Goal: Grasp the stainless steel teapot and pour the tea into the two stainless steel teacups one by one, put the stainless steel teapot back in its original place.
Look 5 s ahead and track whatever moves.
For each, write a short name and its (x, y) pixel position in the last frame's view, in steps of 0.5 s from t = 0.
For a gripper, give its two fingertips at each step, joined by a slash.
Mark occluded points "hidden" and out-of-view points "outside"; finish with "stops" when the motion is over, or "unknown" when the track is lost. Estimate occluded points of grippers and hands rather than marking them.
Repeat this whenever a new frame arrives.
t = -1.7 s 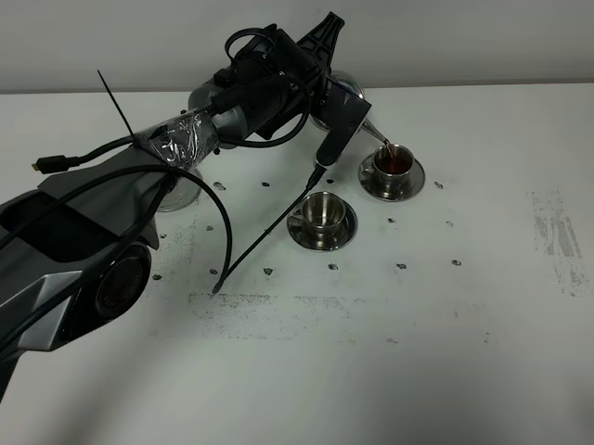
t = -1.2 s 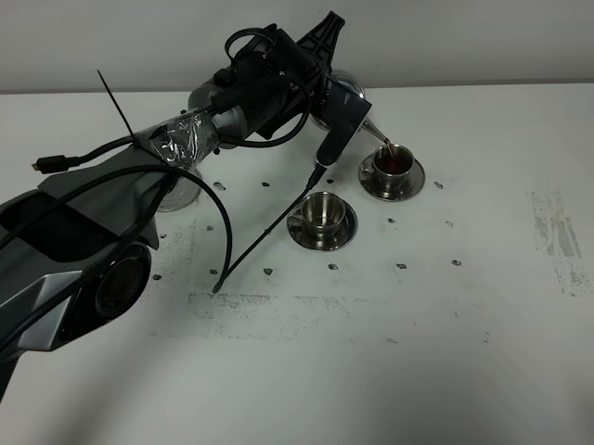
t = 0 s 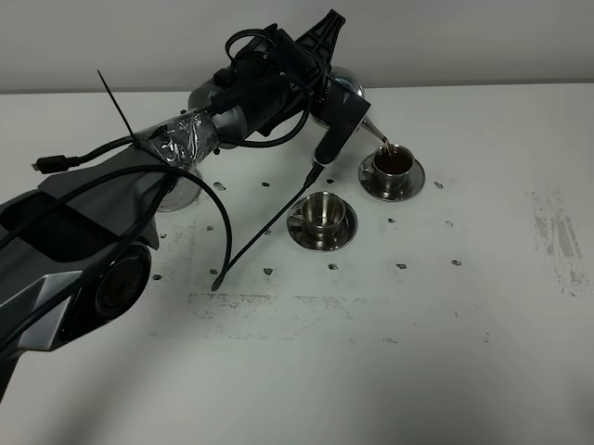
stainless steel teapot: (335, 98) (334, 100) (332, 101) (312, 90) (309, 105) (311, 119) (310, 124) (306, 115) (296, 112) (274, 119) (246, 140)
black robot gripper: (303, 83)/(305, 93) (296, 90)/(299, 99) (289, 97)/(292, 106) (270, 103)/(276, 111) (270, 124)/(277, 132) (273, 139)/(280, 147) (273, 145)/(279, 152) (268, 136)/(274, 144) (253, 126)/(259, 135) (226, 125)/(231, 134) (198, 147)/(202, 156)

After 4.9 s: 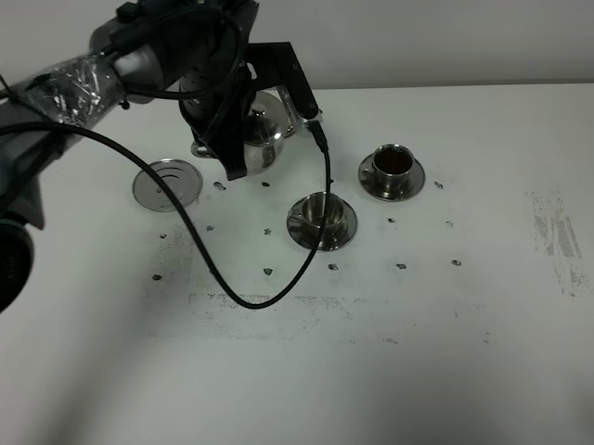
stainless steel teapot: (252, 133) (226, 162) (238, 148) (243, 154) (242, 148) (250, 146) (251, 145) (250, 144) (250, 142) stops
black robot gripper: (204, 141)/(209, 150) (180, 163)/(183, 173) (191, 137)/(192, 147) (201, 133)/(199, 143) (203, 123)/(200, 133) (213, 120)/(210, 131) (216, 118)/(213, 128) (215, 116)/(212, 126) (215, 114)/(212, 123) stops

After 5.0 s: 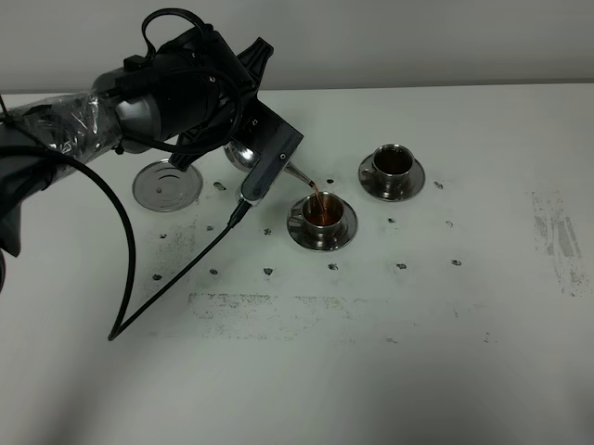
black robot gripper: (216, 110)/(213, 120) (219, 107)/(216, 116) (223, 106)/(220, 115) (224, 105)/(220, 114) (224, 103)/(221, 113) (225, 103)/(221, 112) (225, 102)/(221, 112) (226, 101)/(222, 110) (226, 101)/(222, 110) (225, 103)/(221, 113) (223, 120)/(222, 130)

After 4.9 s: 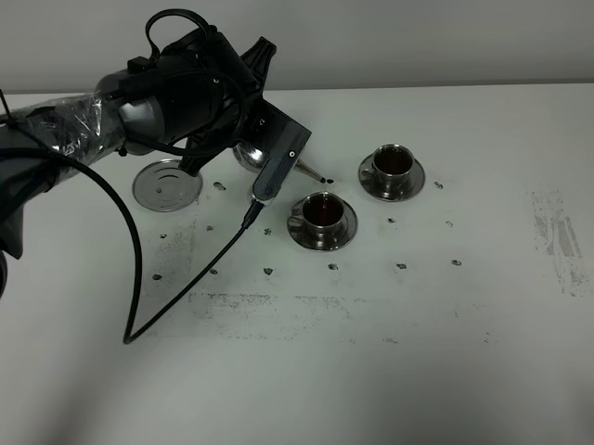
stainless steel teapot: (259, 138) (266, 141) (250, 175) (230, 196) (189, 170) (151, 159) (132, 161) (140, 157) (155, 161) (162, 165) (162, 165)
black robot gripper: (223, 112)/(220, 122) (224, 145)/(227, 154) (209, 189)/(215, 197) (193, 215)/(200, 222) (154, 197)/(163, 203) (122, 193)/(131, 197) (108, 198)/(118, 201) (119, 190)/(129, 193) (134, 191)/(144, 193) (141, 195)/(151, 197) (140, 194)/(154, 198)

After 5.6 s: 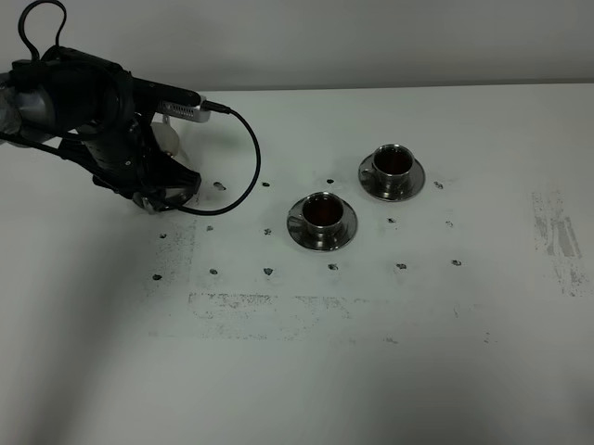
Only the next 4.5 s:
black robot gripper: (134, 194)/(161, 199) (133, 191)/(165, 196) (118, 189)/(152, 196) outside outside outside outside outside outside outside

